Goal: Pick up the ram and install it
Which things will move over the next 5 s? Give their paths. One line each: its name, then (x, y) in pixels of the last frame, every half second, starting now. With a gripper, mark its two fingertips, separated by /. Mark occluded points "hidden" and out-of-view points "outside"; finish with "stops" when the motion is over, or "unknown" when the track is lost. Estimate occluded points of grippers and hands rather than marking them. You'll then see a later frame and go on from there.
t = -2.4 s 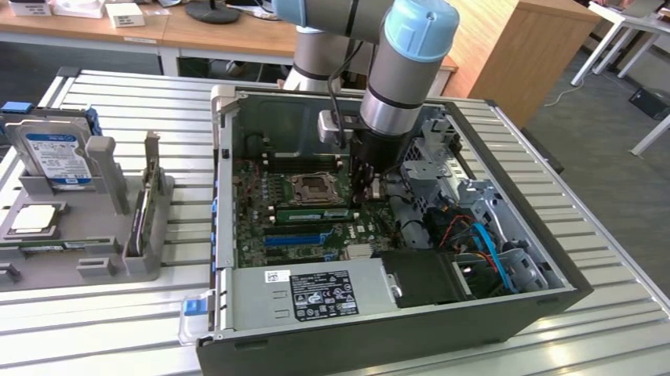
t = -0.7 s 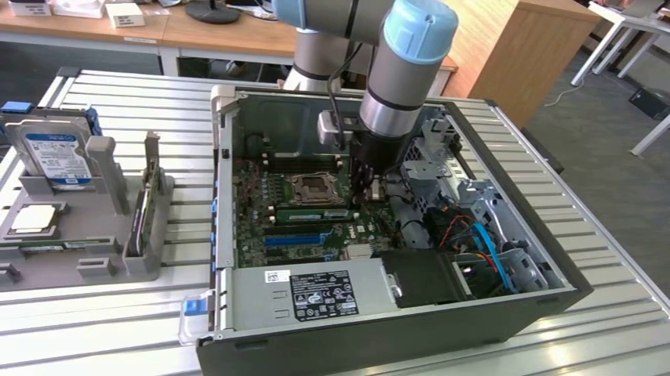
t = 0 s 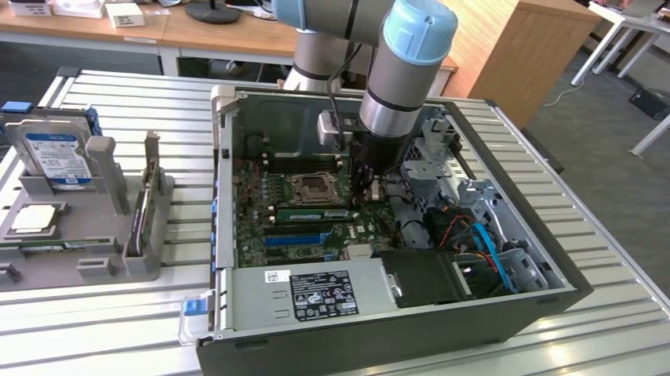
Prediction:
robot gripper: (356, 207)/(358, 200) (356, 207)/(358, 200) (356, 206)/(358, 199) (357, 204)/(359, 196) (357, 202)/(359, 194) (358, 200)/(360, 192) (350, 200)/(353, 192) (341, 202)/(343, 193) (332, 203)/(335, 193) (324, 203)/(327, 193) (317, 204)/(320, 194)

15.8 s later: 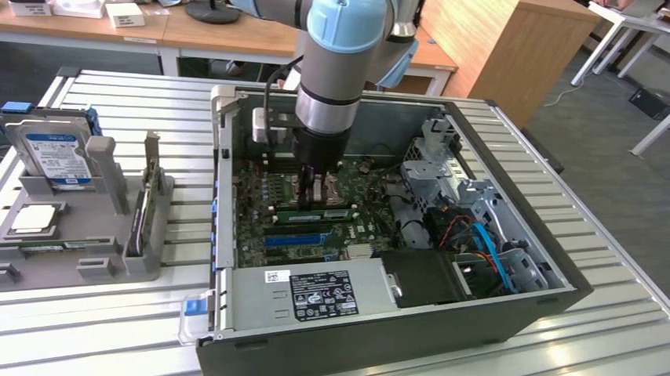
robot gripper: (305, 209)/(308, 198) (305, 206)/(309, 196) (306, 203)/(309, 193) (306, 202)/(310, 191) (308, 202)/(312, 191) (314, 201)/(319, 191) (323, 201)/(327, 190) stops

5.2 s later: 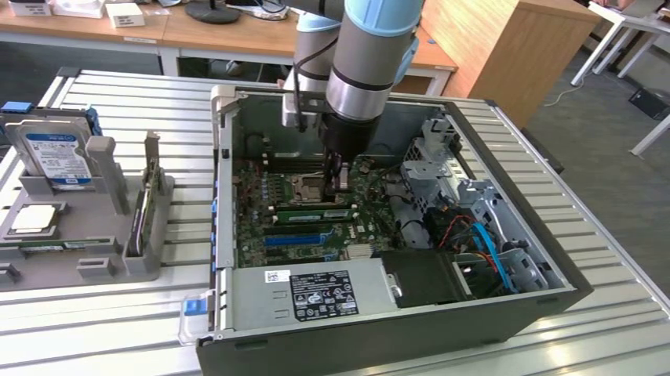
robot gripper: (328, 201)/(332, 190) (327, 201)/(330, 190) (327, 201)/(329, 189) (326, 201)/(327, 189) (326, 201)/(325, 188) (326, 201)/(322, 187) (326, 202)/(319, 187) (326, 202)/(316, 186) (327, 202)/(314, 185) stops

